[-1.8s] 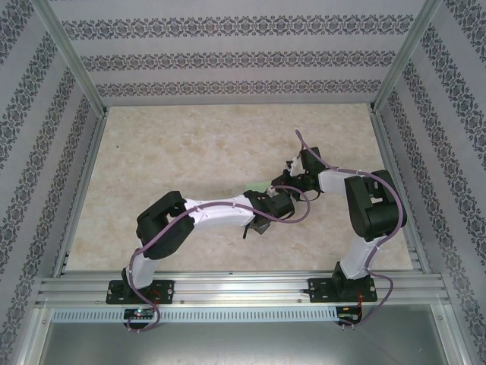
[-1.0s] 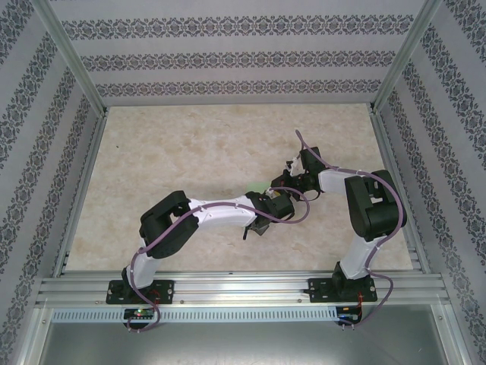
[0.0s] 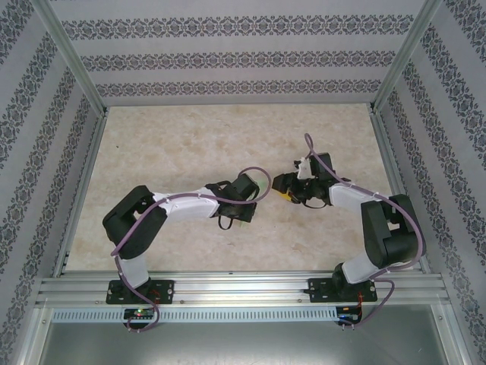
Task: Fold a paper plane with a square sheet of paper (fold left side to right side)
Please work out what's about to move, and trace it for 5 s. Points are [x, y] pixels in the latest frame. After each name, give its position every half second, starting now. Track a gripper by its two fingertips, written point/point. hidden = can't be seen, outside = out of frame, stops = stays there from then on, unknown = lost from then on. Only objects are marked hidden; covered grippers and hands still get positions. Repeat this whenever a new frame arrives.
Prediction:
robot's left gripper: [246, 212]/[247, 212] [246, 212]/[247, 212] [246, 211]/[246, 211] [246, 210]/[247, 210] [244, 209]/[250, 209] [237, 197]/[243, 196] [237, 191]/[242, 189] [242, 190]/[246, 188] [242, 189]/[243, 189] stops
robot's right gripper: [270, 187]/[277, 193] [257, 197]/[265, 203] [250, 193]/[257, 198] stops

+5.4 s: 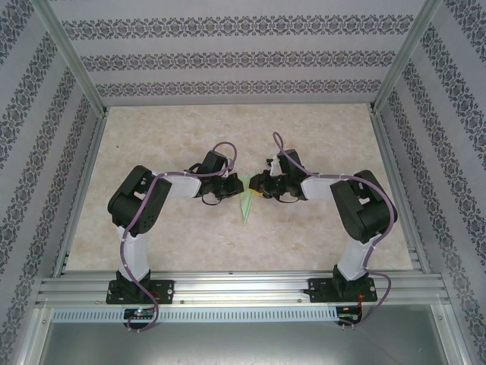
robot's left gripper: [242, 191]/[243, 190] [242, 191]/[243, 190] [242, 191]/[243, 190] [241, 190]/[244, 188] [228, 186]/[233, 184] [249, 207]/[253, 206] [249, 211]/[252, 210] [247, 212]/[251, 211] [246, 214]/[249, 213] stops

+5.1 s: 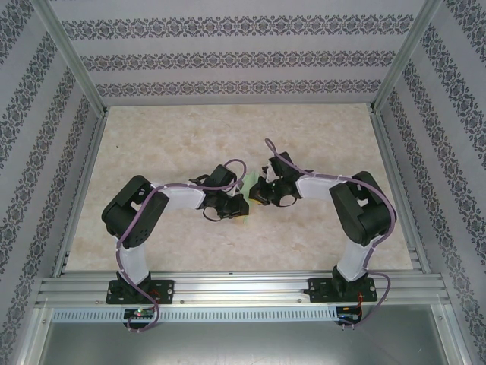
robot's right gripper: [249, 198]/[249, 199] [247, 202]/[248, 203] [251, 196]/[252, 196] [254, 189]/[255, 190] [256, 183]/[258, 184] [246, 192]/[247, 193] [249, 186]/[251, 187] [252, 182]/[254, 183] [260, 173]/[262, 174] [267, 168]/[270, 170] [248, 181]/[250, 182]

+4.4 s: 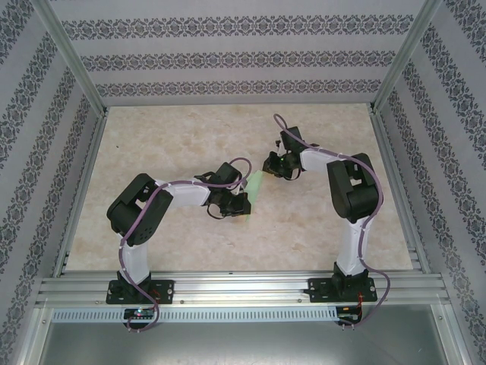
robot's left gripper: [248, 214]/[249, 214] [248, 214]/[249, 214] [247, 214]/[249, 214] [251, 207]/[254, 207] [255, 208]/[257, 208] [254, 210]/[256, 210] [251, 214]/[253, 214] [248, 220]/[250, 220] [246, 227]/[248, 227] [252, 211]/[254, 210] [249, 217]/[251, 217]
robot's right gripper: [264, 170]/[266, 171] [252, 177]/[255, 178] [249, 184]/[251, 185] stops

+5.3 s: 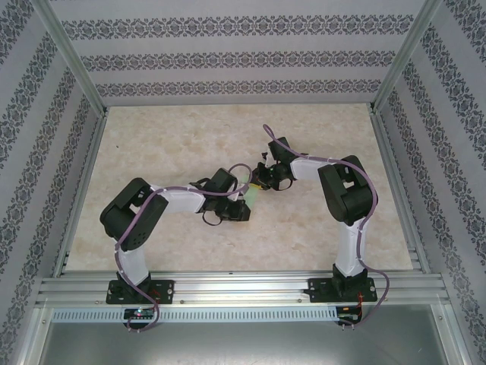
green folded paper: [252, 190] [252, 190] [252, 190] [255, 190] [261, 189] [264, 189] [264, 188] [265, 187] [265, 186] [265, 184] [262, 171]
robot's left gripper: [247, 219]/[249, 219] [238, 209]/[240, 209] [203, 182]/[216, 180] [199, 183]/[213, 181] [198, 184]/[211, 182] [194, 182]/[213, 179] [184, 183]/[211, 178] [183, 184]/[211, 179] stops
robot's right gripper: [249, 183]/[252, 185] [251, 177]/[257, 180] [250, 176]/[263, 179] [255, 195]/[258, 195] [274, 192]/[277, 193] [269, 181]/[280, 182] [255, 199]/[271, 195] [252, 201]/[266, 195] [260, 200]/[267, 197] [268, 196]/[268, 196] [260, 175]/[261, 175]

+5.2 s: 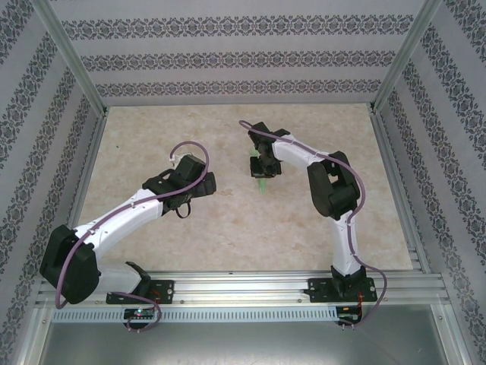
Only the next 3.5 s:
robot's left gripper: [180, 187]/[207, 181] [180, 187]/[207, 182] [180, 187]/[208, 182] [177, 181]/[205, 175] [131, 161]/[161, 149] [117, 176]/[145, 165] [134, 174]/[162, 171] [141, 169]/[167, 168]
robot's right gripper: [260, 177]/[260, 177] [258, 178]/[263, 178] [258, 179]/[262, 179] [259, 161]/[270, 161] [305, 157]/[329, 159] [335, 168]/[363, 176] [329, 161]/[355, 167] [324, 159]/[350, 164]

